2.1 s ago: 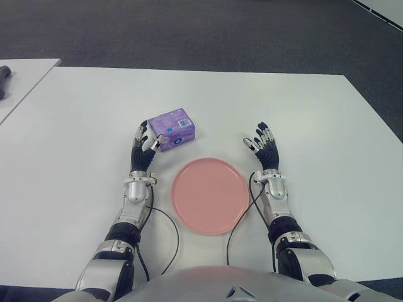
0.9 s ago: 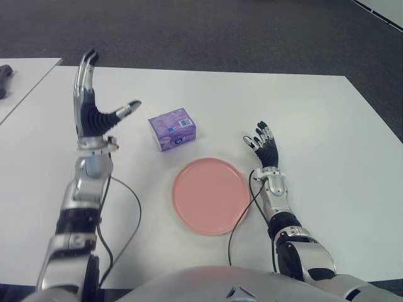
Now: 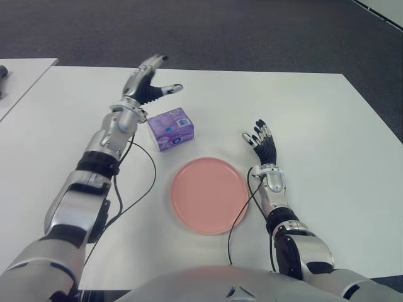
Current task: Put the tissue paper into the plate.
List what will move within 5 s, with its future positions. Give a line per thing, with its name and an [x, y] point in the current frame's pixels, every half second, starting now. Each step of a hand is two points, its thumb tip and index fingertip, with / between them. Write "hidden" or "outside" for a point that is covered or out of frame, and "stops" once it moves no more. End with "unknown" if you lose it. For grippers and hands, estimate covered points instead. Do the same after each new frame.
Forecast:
left robot hand: [182, 87]/[167, 57] [195, 116]/[185, 92] [202, 132]/[196, 109] [200, 138]/[196, 114] [194, 140]/[191, 115] [188, 131]/[187, 101] [183, 125]/[184, 90] [180, 131]/[183, 95] [180, 139]/[179, 104] [183, 144]/[180, 110] [185, 148]/[181, 117]

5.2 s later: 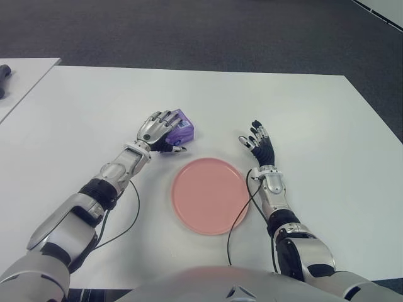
purple tissue pack: [171, 131] [171, 129] [170, 128] [166, 126] [163, 125] [163, 125] [163, 125] [163, 125] [162, 128] [162, 131] [162, 131]
left robot hand: [186, 150]/[181, 120] [187, 148]/[182, 118] [184, 147]/[181, 116] [175, 145]/[176, 114] [171, 143]/[174, 114] [171, 141]/[174, 115] [171, 141]/[175, 115] [173, 141]/[175, 116] [174, 141]/[174, 117] [176, 139]/[175, 117] [178, 138]/[176, 116]

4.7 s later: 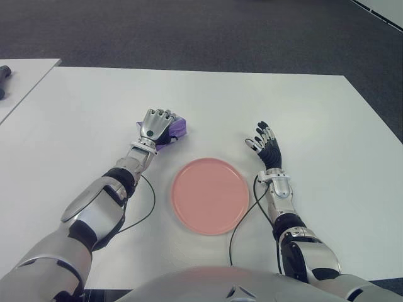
purple tissue pack: [162, 131] [162, 131] [162, 131] [171, 109] [186, 130] [200, 151] [215, 172] [208, 187] stops
left robot hand: [178, 138]/[176, 116] [178, 138]/[176, 116] [178, 138]/[176, 116] [186, 116]/[181, 90] [199, 141]/[200, 114] [211, 167]/[219, 138] [224, 193]/[238, 162] [213, 208]/[231, 180] [215, 209]/[235, 178] [217, 209]/[239, 176] [218, 210]/[242, 174]

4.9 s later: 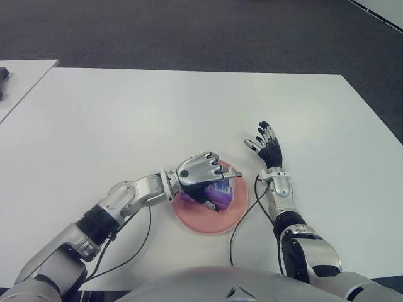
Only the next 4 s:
left robot hand: [218, 210]/[242, 175] [220, 210]/[243, 172] [222, 210]/[243, 168] [215, 191]/[233, 148] [196, 121]/[201, 74] [167, 73]/[163, 35] [144, 63]/[137, 40] [150, 94]/[140, 82] [164, 127]/[152, 118]

